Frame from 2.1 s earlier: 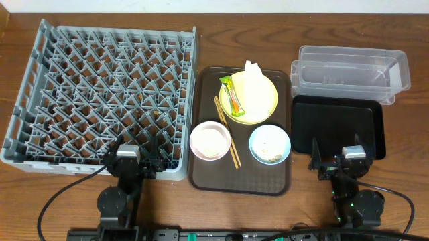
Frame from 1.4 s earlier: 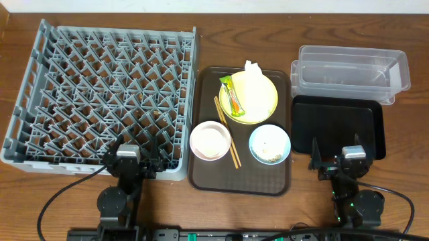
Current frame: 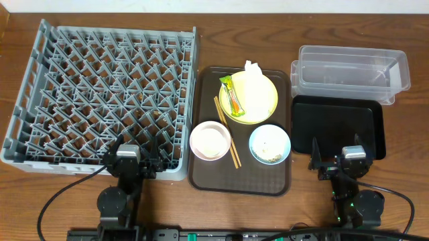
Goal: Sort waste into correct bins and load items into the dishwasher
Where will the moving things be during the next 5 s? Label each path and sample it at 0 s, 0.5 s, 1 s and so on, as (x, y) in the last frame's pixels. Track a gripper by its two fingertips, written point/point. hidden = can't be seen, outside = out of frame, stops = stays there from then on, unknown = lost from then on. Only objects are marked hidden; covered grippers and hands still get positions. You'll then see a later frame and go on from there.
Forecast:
white napkin: (256, 90) (256, 90) (256, 90) (256, 90) (256, 90) (256, 90) (281, 84) (322, 74) (332, 81) stops
green and orange snack wrapper: (232, 96) (232, 96) (232, 96) (232, 96) (232, 96) (232, 96) (232, 96) (232, 96) (232, 96) (250, 91) (293, 78)
robot's left gripper: (125, 134)/(157, 137) (128, 139)/(158, 141) (126, 139)/(157, 139) (130, 142)/(161, 142) stops
robot's right gripper: (315, 138)/(353, 135) (316, 137)/(354, 137) (315, 116)/(351, 116) (303, 108)/(336, 105) (263, 84)/(295, 75) (245, 93)/(269, 89) (258, 89)/(258, 89) (341, 55)/(341, 55) (287, 40)/(312, 49) (227, 95)/(244, 91) (248, 85)/(248, 85)

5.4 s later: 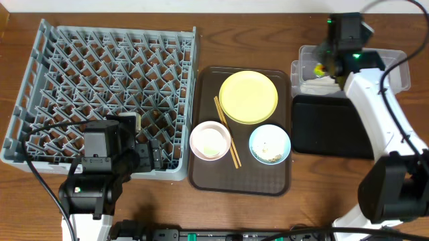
green and orange snack wrapper: (326, 69) (335, 78) stops
light blue bowl: (269, 144) (269, 144) (269, 144) (269, 144) (271, 145) (299, 118) (319, 116) (331, 115) (338, 113) (329, 107) (302, 97)
rice food scraps: (269, 147) (269, 147) (269, 147) hidden hidden (301, 120) (325, 126) (338, 131) (340, 135) stops
robot's right gripper: (335, 55)/(335, 55) (310, 73)/(333, 81) (251, 138)/(270, 133) (252, 155)/(257, 154) (257, 153)/(257, 153) (280, 110)/(280, 110) (320, 112)/(320, 112) (340, 107)/(340, 107) (360, 108)/(360, 108) (338, 101)/(338, 101) (307, 86)/(307, 86)

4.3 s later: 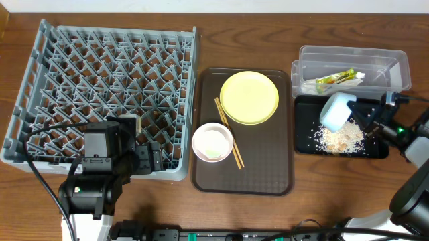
light blue bowl: (337, 111) (315, 100) (275, 90) (256, 96) stops
white cup: (213, 143) (213, 143) (213, 143) (213, 143) (214, 142) (215, 140) (214, 125) (209, 111) (205, 102) (203, 107) (198, 107)
robot's left gripper: (132, 146)/(163, 146) (132, 146)/(163, 146) (132, 146)/(163, 146) (132, 146)/(163, 146) (132, 146)/(163, 146) (132, 146)/(163, 146) (136, 142)/(166, 143) (182, 103)/(200, 112) (202, 105)/(206, 126) (203, 106)/(206, 126) (201, 105)/(206, 121)
robot's right gripper: (349, 104)/(349, 104) (324, 93)/(324, 93) (268, 89)/(268, 89) (240, 103)/(240, 103) (224, 118)/(235, 112) (222, 141)/(224, 140) (224, 119)/(224, 119) (222, 91)/(222, 91) (214, 100)/(214, 100) (210, 106)/(210, 106) (211, 104)/(214, 103)

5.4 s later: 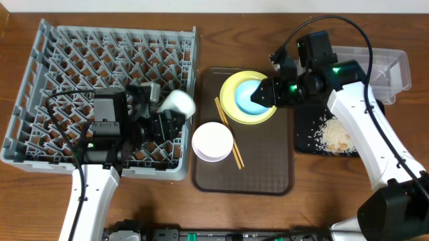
white cup: (177, 107) (164, 119) (150, 131) (147, 133) stops
pink bowl: (212, 142) (212, 142) (212, 142) (212, 142) (212, 142) (212, 142) (215, 139) (185, 106) (152, 73) (141, 78) (129, 94)
robot's left gripper: (168, 115)/(186, 116) (127, 132)/(151, 129) (130, 139)/(162, 134) (182, 115)/(214, 123) (227, 147)/(242, 156) (229, 153)/(238, 158) (233, 152)/(234, 153) (193, 83)/(195, 83) (154, 62)/(154, 61) (130, 68)/(130, 64) (95, 81)/(92, 68)
robot's right gripper: (253, 98)/(267, 99) (274, 99)/(290, 99) (272, 101)/(293, 100) (300, 92)/(334, 100) (315, 94)/(348, 106) (315, 95)/(347, 107) stops

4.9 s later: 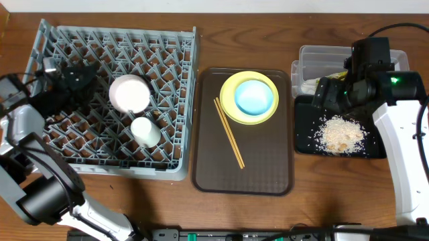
light blue bowl: (253, 98) (253, 98) (253, 98) (253, 98) hidden hidden (175, 33) (166, 42) (158, 50) (155, 54) (153, 57)
robot's left gripper: (98, 80)/(96, 68) (136, 73)/(153, 62) (215, 67)/(245, 75) (255, 104)/(274, 115) (251, 116)/(255, 118) (251, 93)/(252, 93) (187, 30)/(188, 31) (165, 32)/(165, 32) (150, 39)/(150, 37) (118, 46)/(121, 33) (143, 73)/(167, 62)
robot's right gripper: (316, 98)/(347, 109) (321, 101)/(355, 113) (347, 105)/(382, 123) (346, 105)/(382, 123) (346, 105)/(381, 123) (346, 105)/(381, 123) stops

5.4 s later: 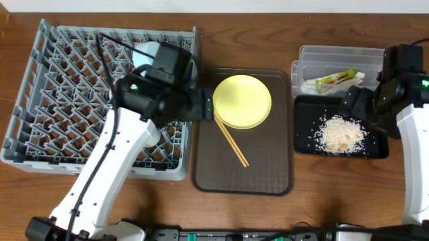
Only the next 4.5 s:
wooden chopstick: (226, 135) (226, 135) (225, 136) (221, 138) (221, 139) (221, 139) (213, 141) (210, 133) (202, 124) (176, 112)
robot's left gripper: (184, 108)/(215, 107) (206, 134)/(235, 130) (206, 144)/(232, 140) (208, 149)/(232, 145) (207, 148)/(229, 144) (201, 147)/(225, 143) (210, 149)/(222, 146) (216, 148)/(217, 148) (199, 120)/(201, 120) (173, 112)/(184, 114)

